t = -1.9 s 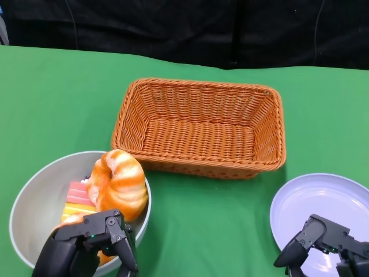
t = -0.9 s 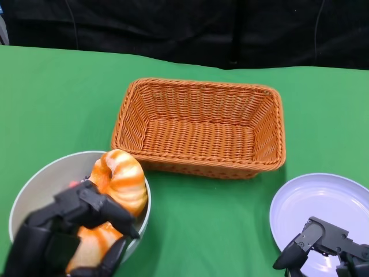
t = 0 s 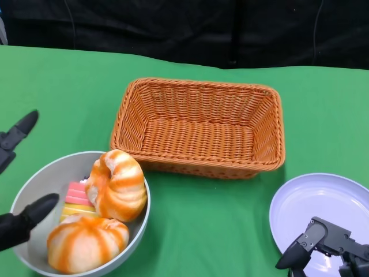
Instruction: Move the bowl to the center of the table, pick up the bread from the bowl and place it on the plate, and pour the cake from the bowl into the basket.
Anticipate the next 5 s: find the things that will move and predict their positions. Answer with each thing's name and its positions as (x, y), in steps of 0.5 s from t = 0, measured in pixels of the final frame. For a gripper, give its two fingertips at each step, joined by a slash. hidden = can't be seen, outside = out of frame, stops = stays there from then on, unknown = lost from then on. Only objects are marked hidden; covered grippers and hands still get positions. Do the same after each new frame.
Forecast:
pale grey-green bowl: (80, 215) (80, 215) (80, 215) (80, 215) (101, 214) (123, 215) (144, 218) (172, 221) (187, 223) (194, 225) (199, 226)
brown wicker basket: (199, 128) (199, 128) (199, 128) (199, 128) (199, 128) (199, 128) (199, 128) (199, 128) (199, 128) (202, 126) (206, 122)
ring-shaped bread: (117, 185) (117, 185) (117, 185) (117, 185) (137, 186) (156, 188) (175, 189) (203, 195) (219, 199) (219, 198) (214, 197)
round striped bread: (88, 244) (88, 244) (88, 244) (88, 244) (109, 243) (132, 245) (154, 248) (178, 251) (193, 255) (204, 255) (216, 254)
pink and yellow cake: (82, 204) (82, 204) (82, 204) (82, 204) (100, 203) (119, 204) (139, 208) (165, 209) (179, 211) (179, 217) (177, 223)
left gripper: (58, 196)/(37, 111) (46, 194)/(17, 129) (42, 208)/(14, 160) (44, 195)/(29, 176) (45, 198)/(47, 170) (55, 188)/(66, 171) (78, 169)/(87, 178) (108, 166)/(115, 175) (129, 170)/(129, 177) (137, 177)/(133, 176) (141, 184)/(135, 172)
right gripper: (289, 273)/(276, 267) (289, 275)/(276, 268) (289, 276)/(275, 270) (290, 276)/(276, 271) (290, 273)/(276, 267) (288, 265)/(275, 255) (279, 256)/(268, 235) (234, 252)/(223, 196) (215, 231)/(207, 162) (218, 216)/(209, 157) (222, 210)/(210, 166)

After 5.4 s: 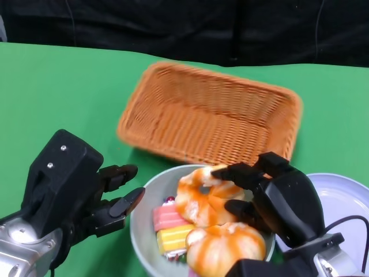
pale grey-green bowl: (202, 227) (196, 230) stops
brown wicker basket: (210, 119) (219, 122) stops
ring-shaped bread: (210, 196) (210, 197) (209, 199) (209, 199) (210, 198) (211, 194) (210, 183) (228, 169) (292, 200) (331, 223) (324, 223)
round striped bread: (226, 253) (219, 259) (217, 260) (217, 260) (218, 259) (216, 258) (209, 258) (206, 259) stops
left gripper: (144, 189)/(137, 168) (147, 192)/(141, 171) (150, 193)/(144, 172) (149, 193)/(143, 172) (151, 195)/(145, 174) (154, 196)/(148, 175) (154, 196)/(149, 175) (153, 196)/(148, 175) (151, 197)/(146, 175) (150, 198)/(147, 176) (148, 196)/(145, 174)
right gripper: (225, 205)/(211, 173) (227, 189)/(220, 190) (225, 180)/(216, 184) (207, 206)/(194, 162) (201, 215)/(188, 160) (202, 208)/(192, 175) (204, 187)/(199, 187) (229, 166)/(226, 166) (307, 190)/(295, 193) (340, 205)/(325, 206) (335, 230)/(329, 180)

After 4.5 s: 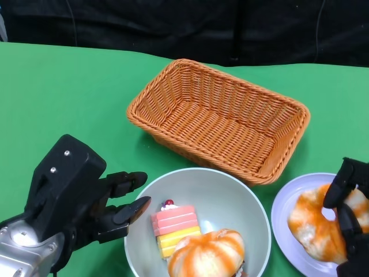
round striped bread: (206, 259) (206, 259) (206, 259) (206, 259) (206, 259) (206, 259) (206, 259) (206, 242) (216, 219) (266, 207) (316, 194)
left gripper: (150, 198)/(147, 176) (148, 196)/(145, 174) (147, 195)/(144, 174) (148, 195)/(144, 174) (149, 195)/(145, 174) (150, 194)/(146, 172) (152, 194)/(148, 170) (153, 194)/(149, 171) (152, 194)/(148, 171) (151, 192)/(146, 169) (149, 190)/(144, 167)
right gripper: (340, 205)/(325, 206) (335, 230)/(329, 180) (330, 237)/(336, 157) (277, 232)/(284, 134) (237, 269)/(218, 174) (223, 274)/(196, 213) (211, 276)/(178, 244) (208, 264)/(182, 233) (216, 244)/(197, 215) (263, 232)/(246, 202) (310, 219)/(296, 189)

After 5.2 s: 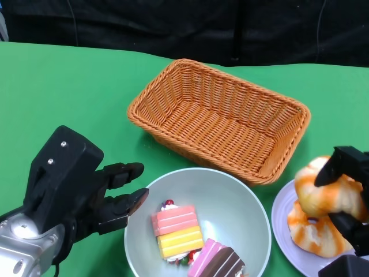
pale grey-green bowl: (198, 231) (198, 231) (198, 231) (198, 231) (198, 231) (198, 231) (198, 231) (199, 230) (190, 220) (191, 191) (206, 149)
pink and yellow cake: (177, 232) (177, 232) (177, 232) (177, 232) (177, 232) (177, 232) (177, 232) (180, 230) (169, 218) (171, 198) (175, 186)
pink and chocolate cake: (216, 263) (216, 263) (216, 263) (216, 263) (216, 263) (216, 263) (216, 263) (216, 263) (211, 251) (220, 217) (228, 194)
left gripper: (148, 189)/(144, 167) (148, 190)/(144, 167) (147, 191)/(144, 166) (148, 196)/(146, 145) (116, 243)/(159, 186) (105, 274)/(162, 247) (126, 276)/(166, 272) (129, 274)/(153, 264) (118, 262)/(143, 261) (128, 247)/(144, 240) (158, 207)/(165, 185)
right gripper: (329, 214)/(315, 184) (328, 234)/(322, 178) (327, 253)/(328, 171) (321, 256)/(324, 170) (314, 253)/(320, 165) (311, 248)/(319, 158) (310, 243)/(320, 152) (300, 226)/(317, 135) (307, 213)/(324, 133) (306, 217)/(320, 146) (304, 225)/(316, 159)

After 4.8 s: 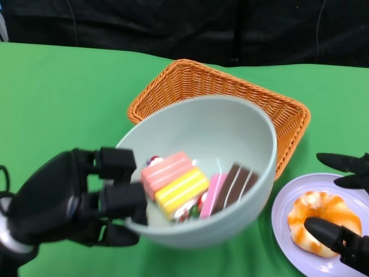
pale grey-green bowl: (193, 171) (226, 115) (246, 87) (223, 88) (211, 89) (208, 85) (213, 81) (199, 119) (197, 174) (190, 211) (174, 215)
pink and yellow cake: (175, 186) hidden hidden hidden hidden (234, 142) (250, 152) (250, 152) hidden (250, 152) (250, 152)
pink and chocolate cake: (228, 194) hidden hidden hidden hidden hidden (202, 134) hidden hidden (202, 134) (202, 134)
left gripper: (138, 238)/(145, 224) (187, 162)/(194, 127) (215, 115)/(214, 80) (187, 93)/(184, 75) (166, 90)/(170, 81) (158, 89)/(165, 82) (159, 93)/(165, 76) (153, 143)/(161, 109) (149, 217)/(169, 192) (135, 265)/(158, 260) (117, 268)/(158, 260)
right gripper: (304, 222)/(317, 155) (304, 230)/(316, 164) (299, 236)/(310, 170) (297, 240)/(306, 174) (296, 240)/(305, 175) (296, 239)/(304, 174) (297, 238)/(305, 174) (299, 237)/(308, 171) (299, 237)/(308, 171) (299, 237)/(308, 171) (296, 239)/(302, 172)

